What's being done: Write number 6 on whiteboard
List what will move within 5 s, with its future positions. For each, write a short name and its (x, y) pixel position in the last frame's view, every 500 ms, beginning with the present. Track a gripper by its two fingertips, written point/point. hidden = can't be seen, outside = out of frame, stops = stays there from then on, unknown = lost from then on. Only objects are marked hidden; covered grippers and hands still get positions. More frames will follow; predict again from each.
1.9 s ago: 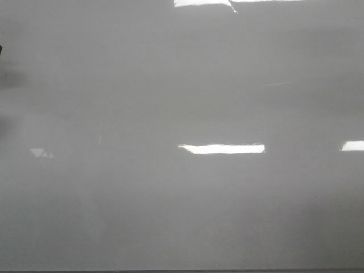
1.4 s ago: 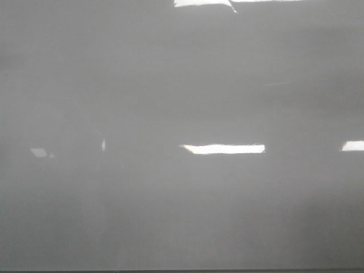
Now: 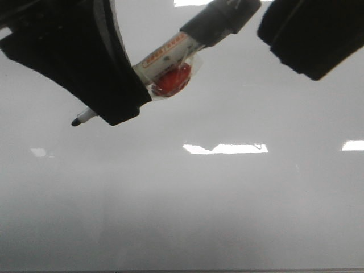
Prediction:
whiteboard marker with red taped piece: (169, 59) (173, 57) (174, 58) (291, 31) (315, 11) (282, 13) (251, 26) (238, 58) (241, 50) (253, 44) (257, 39)
left gripper: (125, 118)/(142, 101) (131, 117)/(148, 99) (132, 118)/(148, 101) outside outside outside outside outside outside (58, 20)/(37, 11) (185, 95)/(199, 72)
right gripper: (296, 67)/(267, 39) (221, 62)/(199, 43) (215, 52)/(193, 33) outside (343, 4)/(337, 0) (317, 13)/(311, 7) (273, 29)/(268, 20) (256, 63)/(249, 51) (264, 56)/(255, 42) (317, 46)/(295, 26) (331, 44)/(306, 21)

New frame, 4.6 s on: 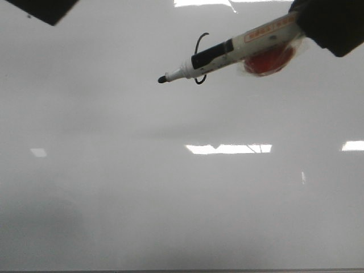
whiteboard marker with red taped piece: (255, 43) (257, 39) (259, 42) (216, 35) hidden hidden hidden hidden hidden hidden hidden
left gripper: (58, 20)/(37, 11) (208, 109)/(228, 83) (220, 96)/(237, 74) (177, 82)/(193, 63) outside outside outside outside outside outside outside
right gripper: (327, 46)/(303, 24) (332, 43)/(307, 21) (336, 46)/(310, 24) (349, 56)/(324, 20) (359, 35)/(360, 13) (359, 34)/(362, 13) (359, 34)/(362, 13) (359, 34)/(362, 13) outside outside outside

